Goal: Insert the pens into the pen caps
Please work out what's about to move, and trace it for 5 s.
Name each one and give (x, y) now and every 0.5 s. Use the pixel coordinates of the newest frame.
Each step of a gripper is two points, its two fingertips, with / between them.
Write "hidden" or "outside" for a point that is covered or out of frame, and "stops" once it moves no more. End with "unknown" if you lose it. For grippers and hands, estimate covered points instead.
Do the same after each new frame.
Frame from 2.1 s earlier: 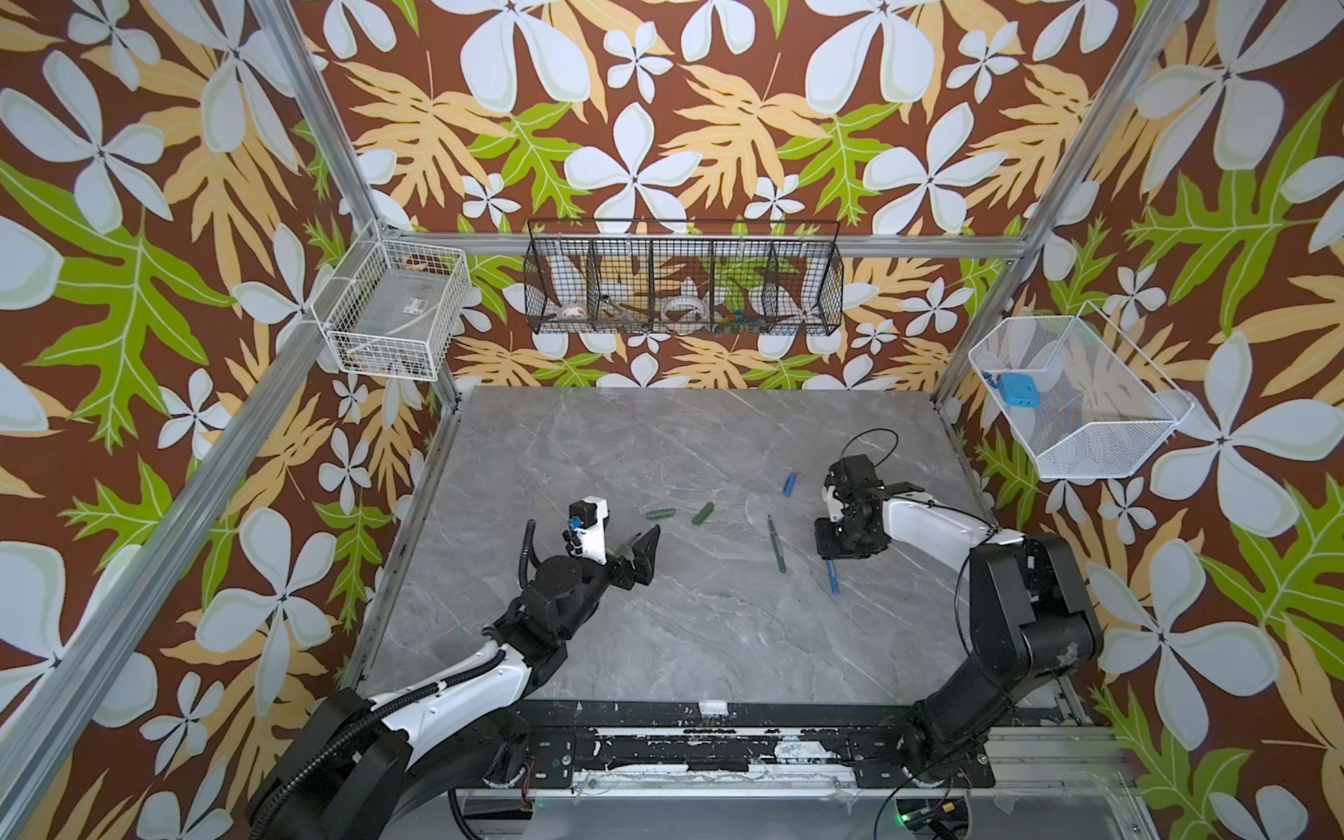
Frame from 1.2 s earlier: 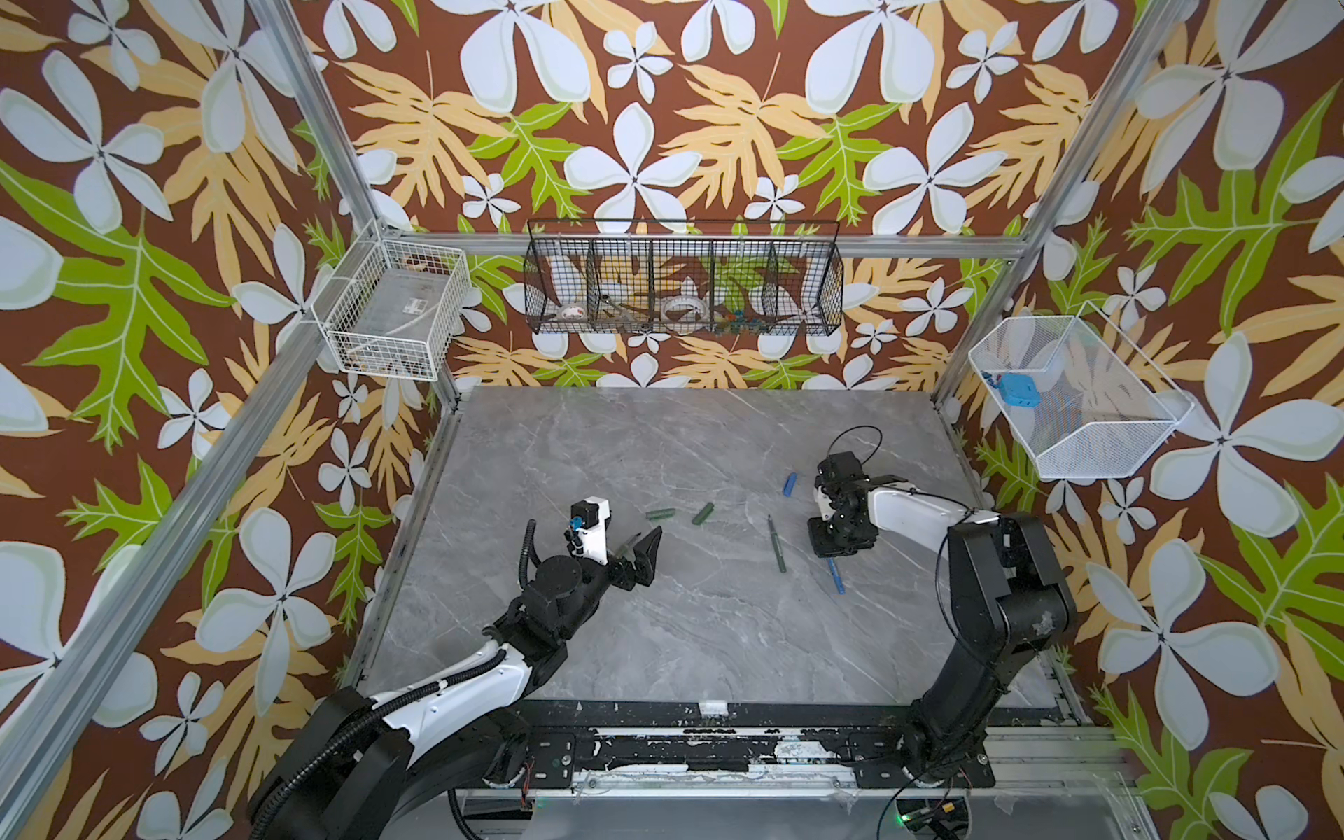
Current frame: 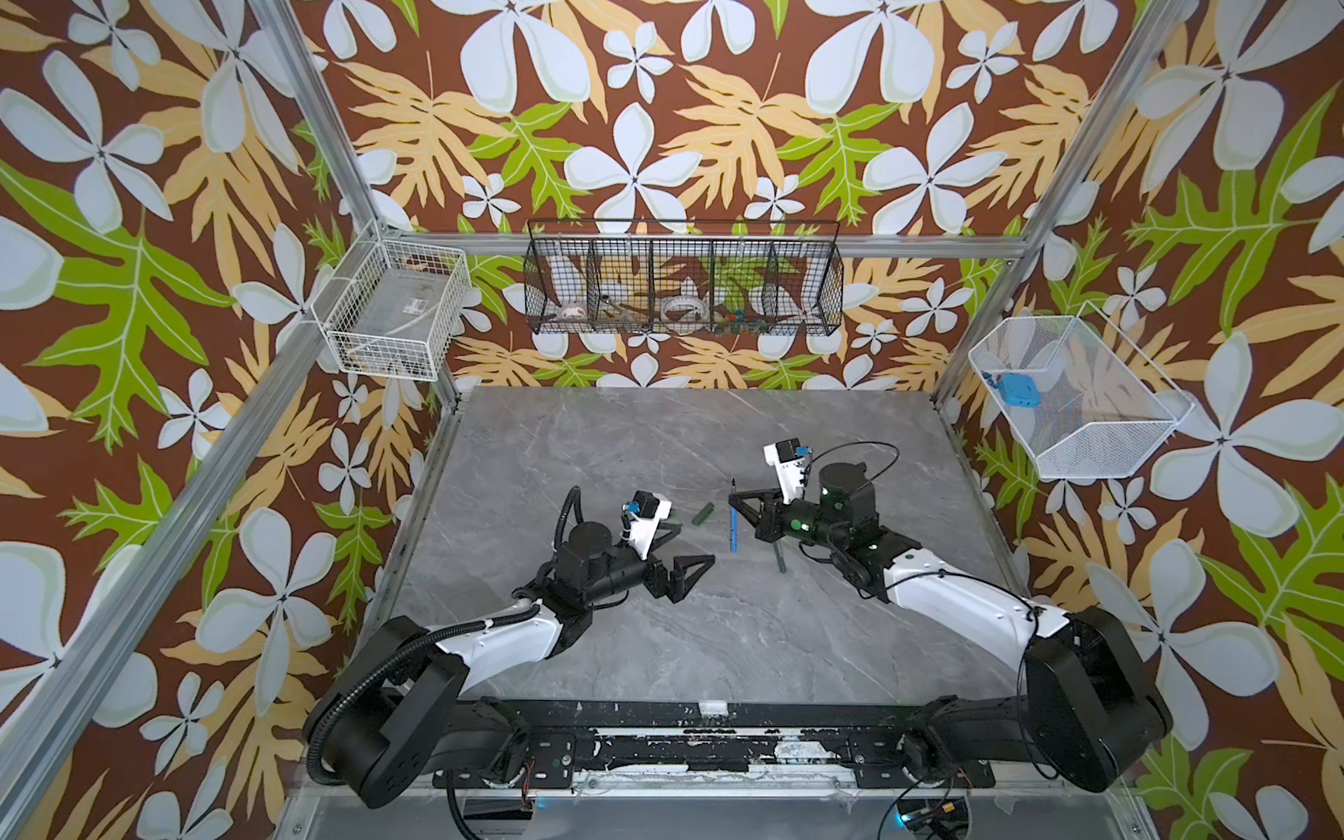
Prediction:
blue pen: (733, 517) (697, 519) (696, 521) (692, 524) (687, 529) (687, 531) (687, 529) (676, 523) stops
robot's left gripper: (681, 529)/(713, 560) (692, 538)/(714, 564) (691, 540)/(707, 556) (682, 534)/(707, 558) (697, 547)/(706, 556) (701, 550)/(704, 554) (699, 546)/(703, 550) (686, 539)/(691, 543) stops
robot's right gripper: (731, 498)/(732, 498) (696, 500)/(696, 500) (687, 513)/(688, 512) (694, 513)/(694, 512) (684, 517)/(684, 517) (689, 521)/(689, 521) (697, 490)/(709, 482) (786, 464)/(809, 464) (787, 485)/(809, 484) (780, 485)/(800, 485) (766, 482)/(775, 481)

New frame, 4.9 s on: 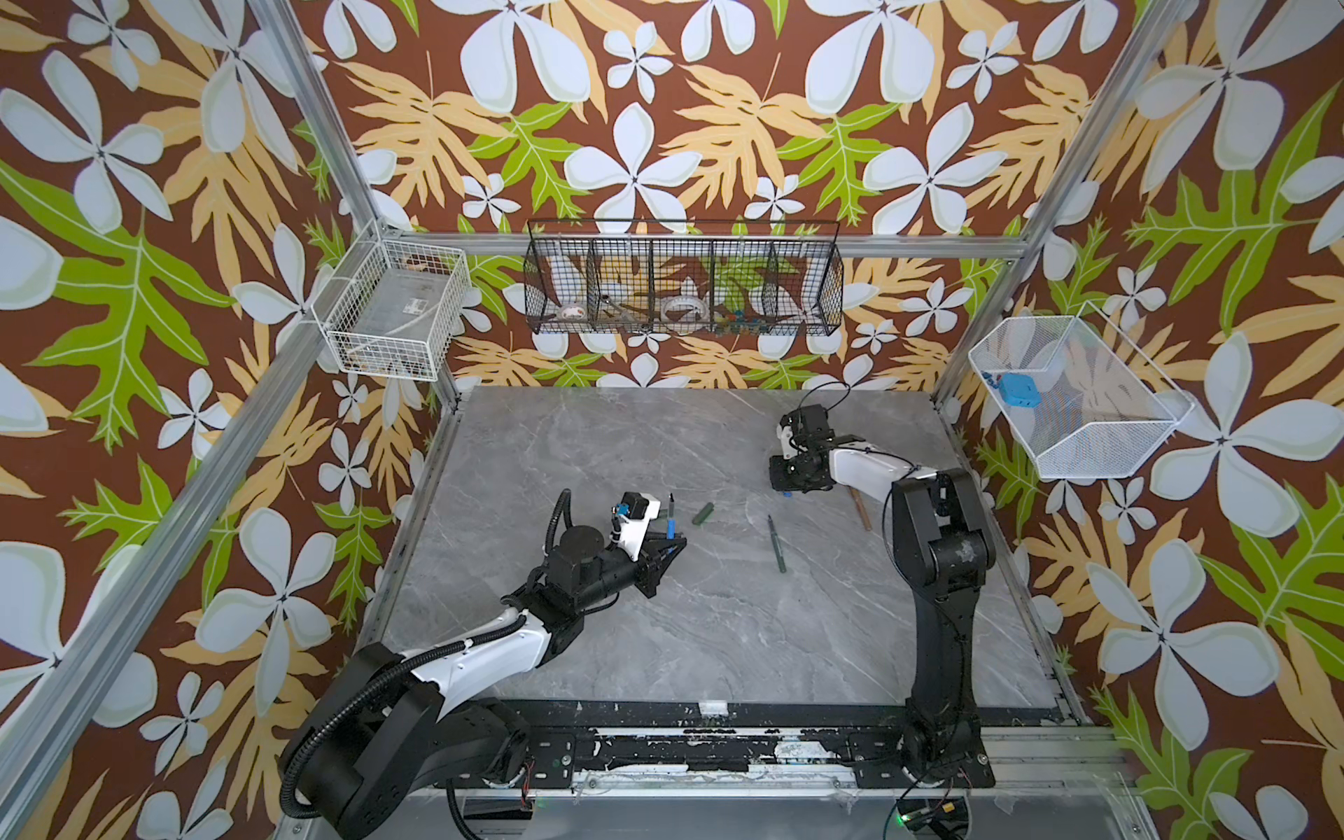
blue pen cap: hidden (754, 498) (749, 530) (738, 553) (721, 566) (720, 575) hidden (733, 584) stops
robot's right gripper: (771, 481)/(783, 481) (744, 491)/(750, 491) (736, 523)/(742, 522) (721, 547)/(730, 543) (702, 573)/(712, 566) (680, 578)/(691, 569) (714, 606)/(726, 598) (732, 590)/(751, 584) stops

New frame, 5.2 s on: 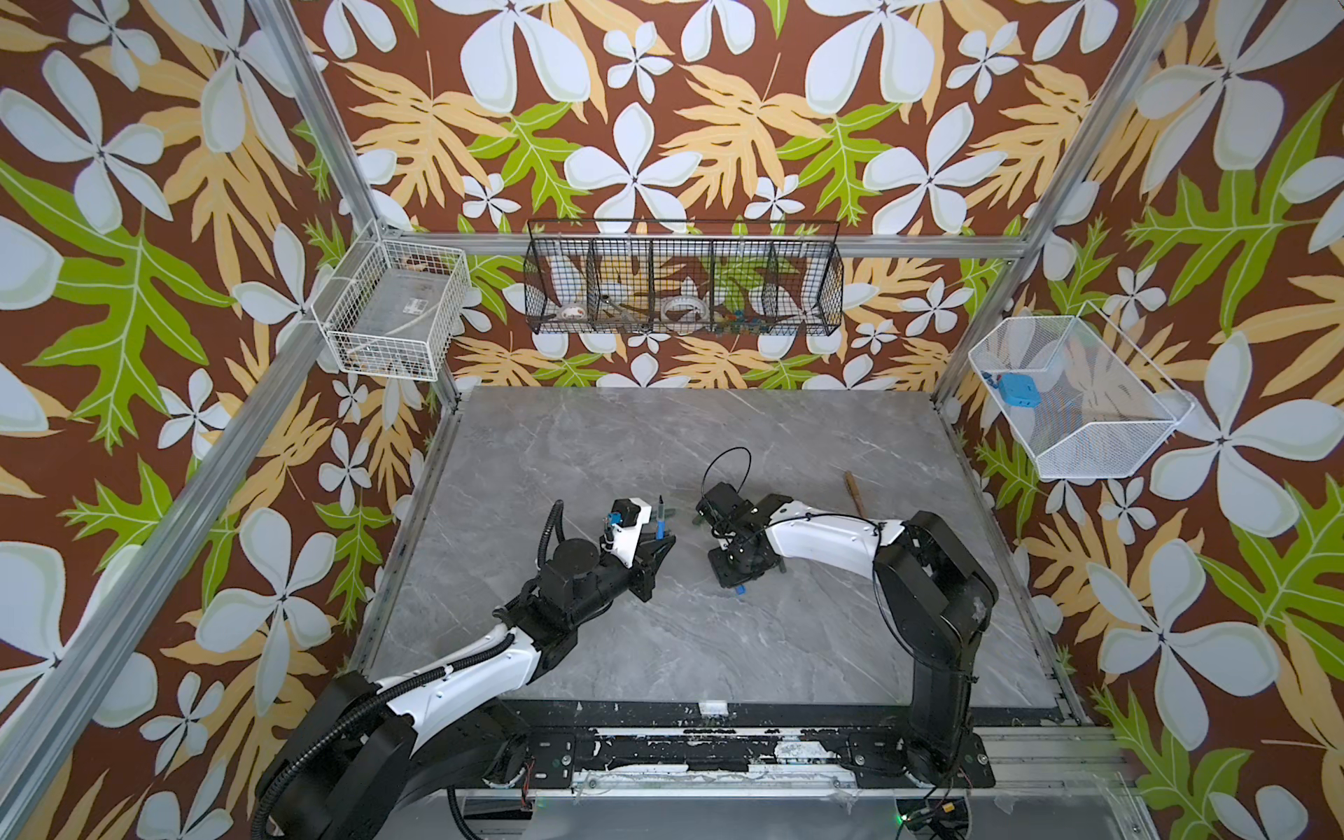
blue pen: (662, 523) (668, 525) (679, 530) stops
blue pen cap: (737, 584) hidden (736, 518) (718, 492) (708, 487) (698, 484) (695, 491) (695, 497) stops
robot's left gripper: (669, 536)/(674, 539) (679, 540)/(683, 544) (690, 547)/(694, 551) stops
robot's right gripper: (730, 581)/(738, 578) (730, 552)/(734, 551) (730, 509)/(734, 507) (717, 478)/(720, 475) (703, 472)/(706, 469) (696, 476)/(698, 473) (692, 482)/(694, 479) (691, 489)/(692, 487) (690, 498)/(692, 495) (684, 506)/(693, 494) (680, 491)/(691, 480)

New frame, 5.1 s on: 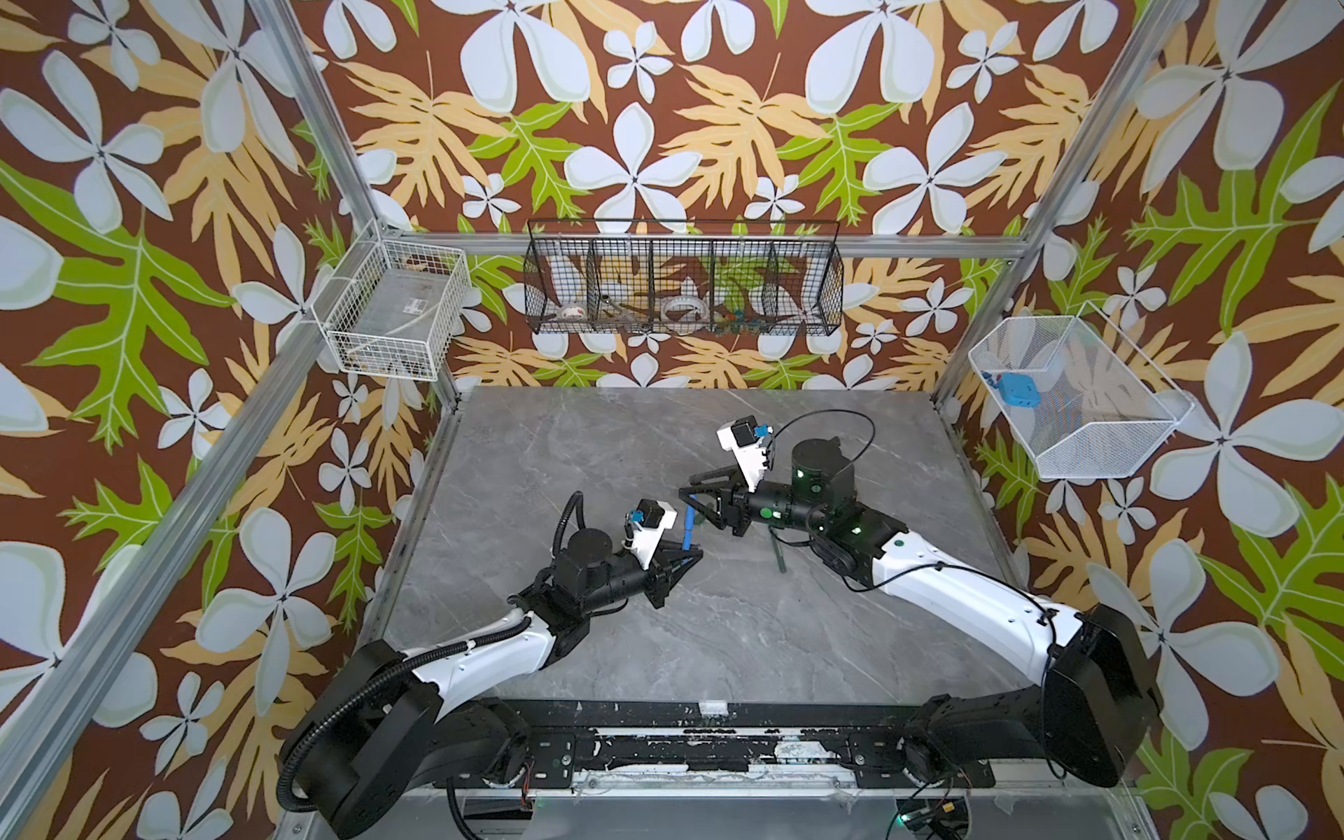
blue pen: (687, 533) (687, 533) (690, 525) (699, 509) (702, 507) (685, 476) (683, 486) (693, 513) (698, 522) (702, 518) (704, 512)
blue pen cap: (691, 504) (690, 504) (694, 497) (706, 484) (709, 483) (682, 454) (678, 463) (691, 488) stops
robot's left gripper: (698, 550)/(702, 555) (697, 550)/(701, 555) (697, 542)/(701, 547) (710, 514)/(714, 519) (713, 503)/(718, 509) (702, 488)/(706, 493) (699, 499)/(703, 504) (713, 538)/(716, 543) (716, 541)/(718, 546) (719, 535)/(721, 540) (724, 524)/(726, 529)
robot's right gripper: (680, 493)/(690, 482) (682, 498)/(685, 494) (683, 496)/(685, 493) (697, 482)/(699, 479) (702, 482)/(704, 478) (712, 521)/(721, 507) (724, 526)/(739, 495) (704, 515)/(710, 485) (691, 498)/(696, 477) (694, 503)/(694, 503) (693, 501)/(694, 499)

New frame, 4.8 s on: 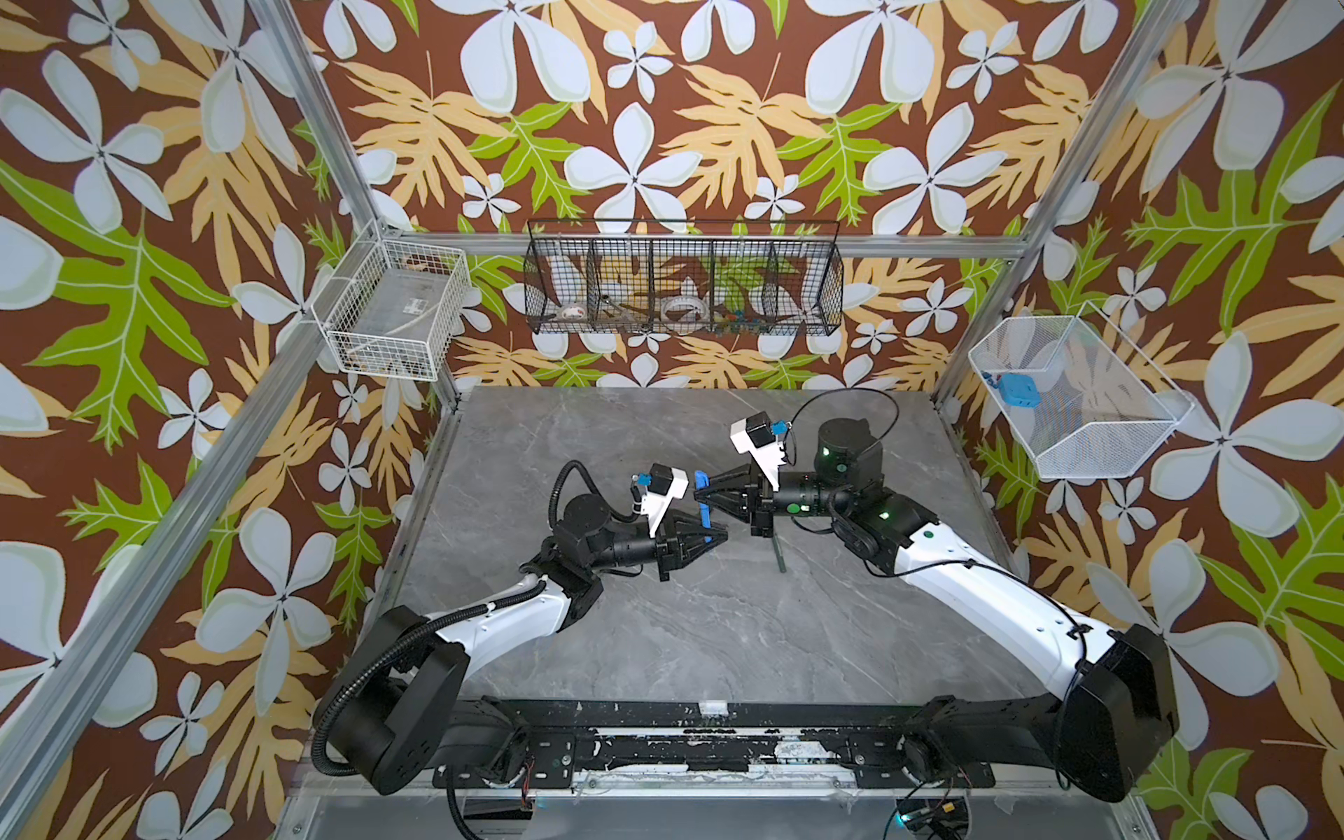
blue pen: (706, 514) (717, 511) (757, 513) (798, 516) (834, 521) stops
blue pen cap: (701, 491) (711, 488) (752, 492) (793, 496) (829, 502) (826, 502) (825, 504) hidden (830, 504) hidden hidden
robot's left gripper: (724, 527)/(725, 532) (722, 518)/(723, 523) (695, 498)/(713, 524) (620, 509)/(667, 524) (599, 511)/(649, 519) stops
robot's right gripper: (695, 500)/(695, 498) (692, 507)/(692, 505) (726, 475)/(726, 474) (792, 479)/(793, 479) (831, 504)/(833, 504) (826, 505)/(827, 505) (829, 510)/(831, 510) (824, 503)/(839, 501) (800, 489)/(819, 486) (778, 513)/(796, 510) (769, 526)/(786, 521)

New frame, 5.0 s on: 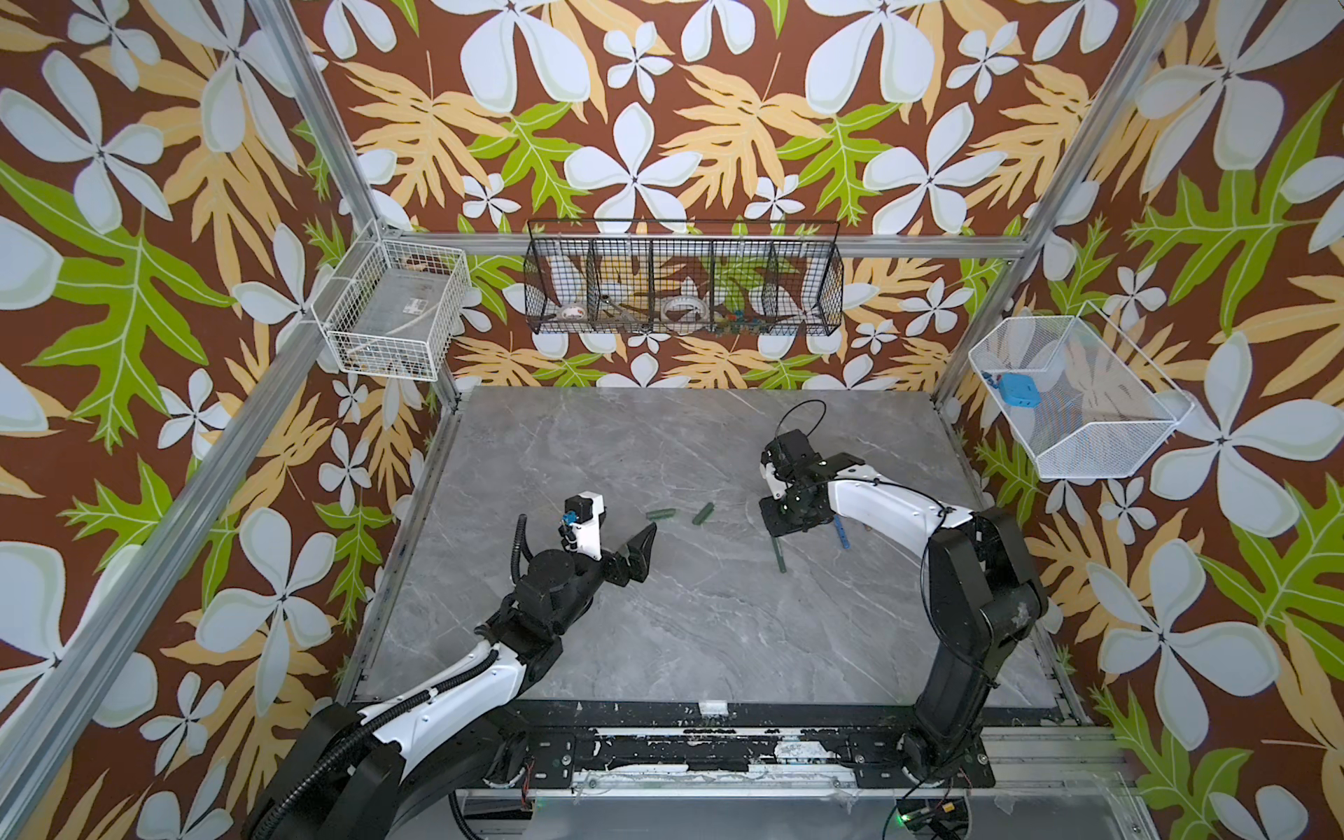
green pen: (777, 544) (777, 544) (777, 544) (777, 543) (780, 538) (744, 527) (704, 524) (681, 527) stops
robot's left gripper: (605, 512)/(654, 526) (606, 513)/(655, 527) (607, 514)/(656, 528) (608, 514)/(657, 528) (608, 513)/(656, 528) (628, 518)/(672, 539) (659, 525)/(692, 553) (675, 533)/(697, 555) (687, 543)/(694, 552) stops
robot's right gripper: (768, 527)/(786, 522) (763, 536)/(781, 530) (762, 538)/(779, 532) (764, 535)/(773, 532) (771, 528)/(773, 527) (738, 509)/(739, 509) (699, 504)/(700, 504) (673, 515)/(673, 515) (676, 517)/(676, 517) (678, 518)/(682, 511) (672, 521)/(682, 507)

